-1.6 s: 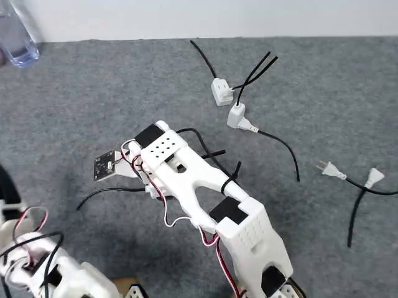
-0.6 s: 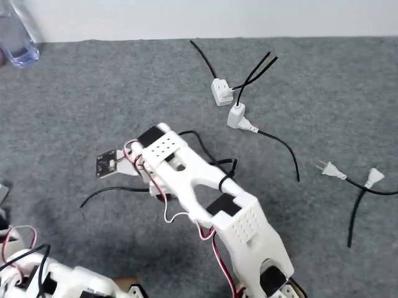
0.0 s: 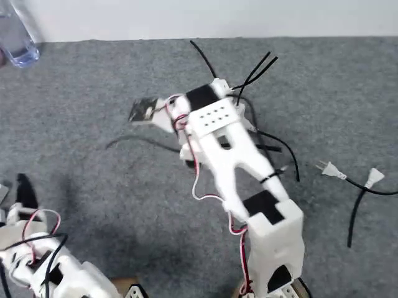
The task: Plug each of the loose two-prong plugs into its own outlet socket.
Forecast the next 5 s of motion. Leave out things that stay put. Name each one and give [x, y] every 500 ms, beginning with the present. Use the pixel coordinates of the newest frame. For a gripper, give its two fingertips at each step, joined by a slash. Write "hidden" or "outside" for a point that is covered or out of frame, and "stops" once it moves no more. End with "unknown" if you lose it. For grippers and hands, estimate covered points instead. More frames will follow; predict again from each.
white socket with inserted plug and black cords: [210, 151] [216, 138] [223, 124] [229, 110] [229, 111] [228, 129] [228, 131] [228, 131] [226, 130] [217, 124] [210, 117]
white socket with inserted plug and black cords: [223, 91] [223, 91] [223, 91] [223, 91] [223, 91] [229, 90] [238, 89] stops
white socket with inserted plug and black cords: [241, 119] [241, 119] [241, 119] [241, 119] [241, 119] hidden [251, 109] stops
left gripper: [21, 174]/[0, 208] [35, 168]/[8, 202] [50, 162]/[16, 196] [65, 156]/[24, 190] stops
right gripper: [195, 162]/[201, 145] [203, 146]/[212, 131] [211, 130]/[222, 116] [218, 114]/[232, 102] [218, 115]/[232, 103] [227, 136]/[240, 122] [228, 141]/[240, 126] [228, 146]/[239, 128] [227, 144]/[238, 127] [221, 134]/[232, 118] [216, 123]/[229, 108]

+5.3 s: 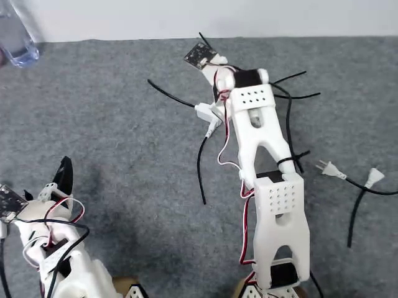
left gripper: [66, 156]/[25, 190] [70, 155]/[28, 188] [73, 154]/[30, 186] [73, 154]/[30, 186] [73, 154]/[30, 186] [68, 156]/[26, 190] outside outside outside [17, 235]/[0, 236] [25, 227]/[0, 226]
right gripper: [215, 123]/[229, 106] [218, 134]/[234, 114] [222, 151]/[240, 129] [235, 193]/[252, 173] [241, 224]/[257, 208] [243, 229]/[256, 217] stops

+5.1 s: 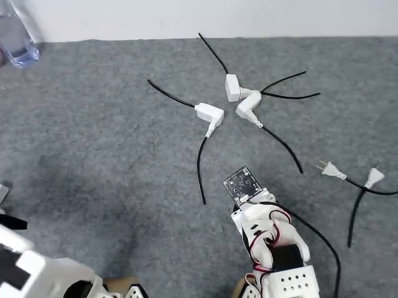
empty white socket with black cord: [1, 223] [1, 223] [1, 223] [1, 223] hidden hidden hidden hidden hidden [64, 176] [121, 179]
left gripper: [27, 225]/[0, 223] [30, 225]/[0, 223] [29, 225]/[0, 223] [28, 224]/[0, 223] [25, 226]/[0, 223] [21, 227]/[0, 223] [19, 228]/[0, 222] [19, 221]/[0, 213] [28, 196]/[11, 185] [75, 182]/[59, 168] [128, 188]/[116, 171]

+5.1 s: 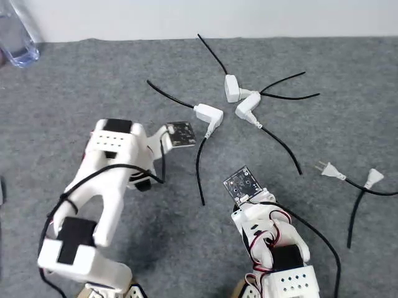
empty white socket with black cord: [132, 180] [147, 178] [151, 185] [148, 189] [148, 192] [148, 192] [144, 190] [142, 181] [140, 176] stops
left gripper: [139, 189]/[127, 172] [155, 188]/[144, 170] [159, 193]/[149, 176] [155, 199]/[146, 181] [154, 201]/[145, 184] [155, 201]/[146, 184] [151, 198]/[141, 181] [149, 188]/[138, 173] [147, 183]/[137, 168] stops

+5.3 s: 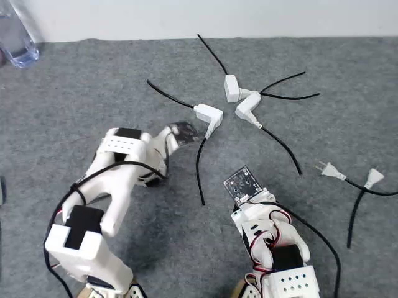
empty white socket with black cord: [142, 178] [155, 191] [168, 204] [172, 207] stops
left gripper: [149, 186]/[139, 169] [161, 200]/[153, 182] [173, 213]/[168, 195] [175, 217]/[171, 198] [176, 220]/[172, 197] [174, 202]/[164, 177] [157, 160]/[127, 149] [121, 149]/[82, 155] [90, 161]/[54, 179] [95, 168]/[61, 191] [99, 167]/[65, 193]
right gripper: [243, 227]/[254, 217] [245, 226]/[255, 216] [246, 226]/[257, 216] [246, 225]/[257, 215] [246, 225]/[257, 215] [246, 225]/[257, 215] [246, 225]/[257, 215] [246, 225]/[257, 215] [247, 225]/[257, 215] [251, 223]/[261, 214] [281, 199]/[293, 190]

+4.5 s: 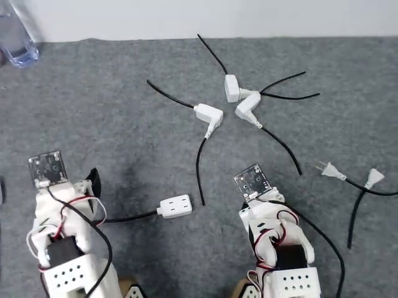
left gripper: [95, 168]/[61, 191] [99, 167]/[65, 193] [103, 167]/[68, 195] [106, 167]/[71, 196] [108, 169]/[73, 196] [110, 170]/[75, 196] [114, 171]/[80, 196] [117, 171]/[83, 196] stops
right gripper: [251, 223]/[261, 214] [281, 199]/[293, 190] [311, 176]/[325, 165] [330, 167]/[344, 155] [340, 169]/[353, 156] [350, 171]/[363, 156] [343, 176]/[355, 160] [331, 181]/[343, 164] [328, 179]/[338, 164] [327, 177]/[335, 165] [324, 173]/[331, 162]

